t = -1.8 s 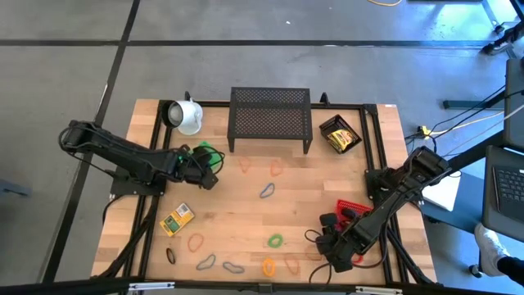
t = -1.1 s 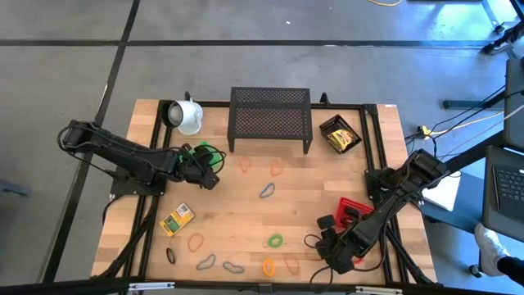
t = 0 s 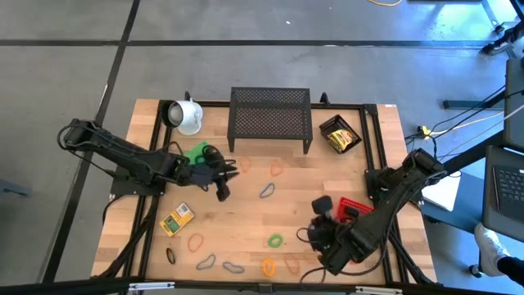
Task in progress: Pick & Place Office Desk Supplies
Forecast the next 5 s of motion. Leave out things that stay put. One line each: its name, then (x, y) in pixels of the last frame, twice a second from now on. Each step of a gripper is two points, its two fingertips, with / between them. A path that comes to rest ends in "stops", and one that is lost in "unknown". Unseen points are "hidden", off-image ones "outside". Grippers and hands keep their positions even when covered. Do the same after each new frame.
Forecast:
blue hair tie: hidden (287, 191) (269, 180) (266, 180) (260, 175) (252, 168) hidden hidden hidden hidden hidden
robot's left gripper: (238, 169)/(239, 173) (256, 181)/(257, 193) (268, 173)/(270, 185) (269, 176)/(270, 177) (268, 176)/(268, 177) (237, 157)/(238, 158) (207, 152)/(207, 153) (202, 154)/(203, 155) (200, 153)/(204, 156) stops
robot's right gripper: (312, 220)/(312, 219) (289, 184)/(289, 182) (271, 174)/(271, 172) (269, 177)/(269, 175) (273, 206)/(272, 193) (310, 227)/(310, 213) (334, 254)/(337, 241) (346, 272)/(352, 262) (351, 265)/(360, 258) (346, 267)/(354, 259) (349, 264)/(353, 260)

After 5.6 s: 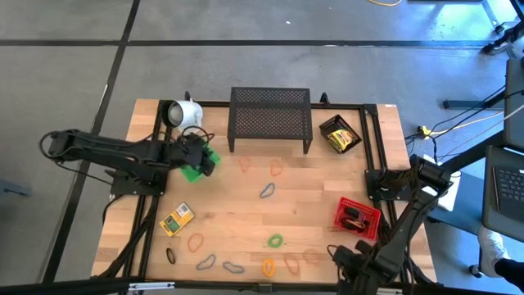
red hair tie: hidden hidden (297, 189) (284, 203) (276, 212) (273, 215) (273, 215) (272, 201) (258, 164) hidden hidden
robot's left gripper: (209, 150)/(212, 153) (236, 160)/(238, 165) (254, 178)/(253, 190) (265, 178)/(265, 190) (276, 200)/(274, 213) (273, 213)/(270, 224) (272, 218)/(272, 218) (275, 202)/(275, 203) (249, 159)/(249, 160) (208, 151)/(209, 151) (197, 156)/(198, 157)
robot's right gripper: (344, 272)/(345, 272) (317, 237)/(317, 235) (298, 195)/(298, 193) (286, 210)/(285, 209) (282, 220)/(281, 218) (279, 219)/(278, 218) (279, 219)/(278, 217) (289, 210)/(283, 197) (302, 201)/(298, 185) stops

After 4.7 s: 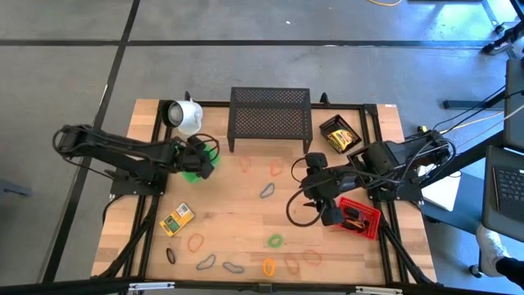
green hair tie: (275, 241) (275, 241) (275, 241) (275, 241) (275, 241) (275, 241) (275, 241) (275, 241) (276, 240) (273, 230) (269, 214)
robot's left gripper: (201, 153)/(202, 154) (197, 156)/(198, 157) (198, 159)/(199, 160) (202, 155)/(206, 159) (222, 169)/(225, 174) (237, 191)/(238, 198) (244, 203)/(245, 210) (246, 207)/(246, 214) (246, 207)/(246, 214) (247, 207)/(247, 214) (261, 205)/(264, 215)
robot's right gripper: (304, 205)/(301, 188) (304, 205)/(301, 188) (304, 205)/(301, 188) (304, 205)/(301, 188) (304, 209)/(301, 192) (289, 227)/(286, 212) (274, 237)/(272, 223) (275, 238)/(273, 225) (276, 235)/(276, 234) (272, 221)/(272, 220) (270, 207)/(270, 206)

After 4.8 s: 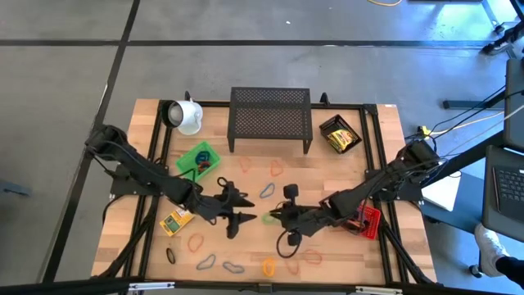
green hair tie: (269, 218) (269, 209) (266, 204) (263, 199) (238, 175) hidden hidden hidden hidden hidden hidden
thin orange rubber band: (312, 256) (312, 256) (312, 256) (312, 256) (312, 256) (312, 256) (312, 256) (312, 256) (312, 256) (312, 256) (305, 245)
robot's left gripper: (255, 206)/(256, 216) (267, 206)/(269, 215) (269, 212)/(269, 213) (267, 209)/(268, 210) (239, 178)/(240, 179) (200, 163)/(201, 164) (195, 167)/(197, 169) (196, 165)/(201, 169) (211, 163)/(216, 167) (232, 169)/(236, 174) (241, 177)/(243, 183)
robot's right gripper: (270, 213)/(270, 211) (270, 204)/(270, 202) (270, 204)/(270, 202) (276, 214)/(276, 203) (298, 244)/(295, 231) (302, 258)/(300, 245) (305, 256)/(304, 244) (308, 252)/(307, 240) (310, 251)/(307, 240) (312, 251)/(312, 250) (309, 247)/(309, 246)

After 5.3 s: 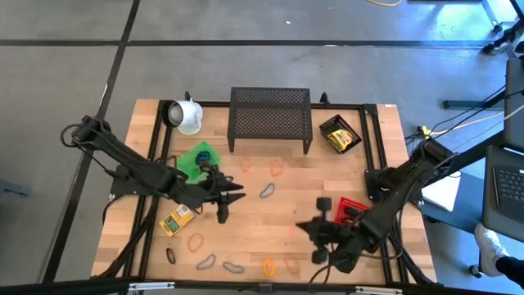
thin orange rubber band: (295, 229) (292, 216) (309, 210) hidden hidden hidden hidden hidden hidden hidden hidden
robot's left gripper: (244, 188)/(245, 194) (260, 202)/(262, 208) (266, 198)/(268, 205) (266, 201)/(267, 207) (266, 201)/(267, 207) (266, 201)/(267, 207) (266, 201)/(267, 207) (256, 233)/(255, 241) (198, 257)/(201, 263) (200, 244)/(204, 250) (200, 240)/(203, 245)
robot's right gripper: (297, 224)/(297, 224) (295, 211)/(295, 211) (306, 206)/(306, 205) (346, 208)/(346, 207) (360, 214)/(360, 213) (353, 223)/(356, 218) (355, 218)/(361, 209) (321, 215)/(326, 205) (316, 214)/(320, 203) stops

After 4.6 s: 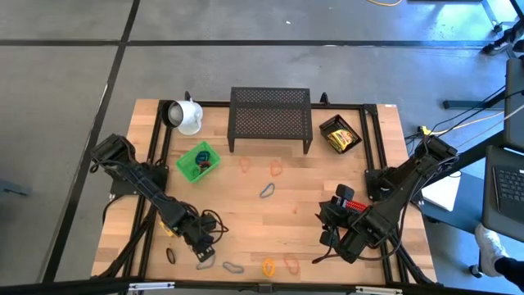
thin orange rubber band: (196, 243) (196, 243) hidden (260, 226) (266, 216) (270, 209) (270, 209) (270, 211) (282, 223) hidden hidden
robot's left gripper: (201, 244)/(204, 250) (200, 240)/(202, 244) (207, 241)/(207, 241) (246, 237)/(246, 237) (267, 217)/(267, 217) (269, 210)/(269, 210) (269, 209)/(269, 209) (269, 209)/(269, 211) (263, 219)/(262, 228) (259, 221)/(258, 229) (258, 221)/(258, 230)
robot's right gripper: (316, 213)/(320, 203) (316, 214)/(320, 203) (316, 214)/(319, 203) (309, 215)/(313, 205) (286, 219)/(291, 208) (271, 218)/(275, 206) (264, 213)/(268, 203) (265, 215)/(265, 214) (289, 232)/(289, 232) (335, 230)/(335, 230) (354, 217)/(354, 216)

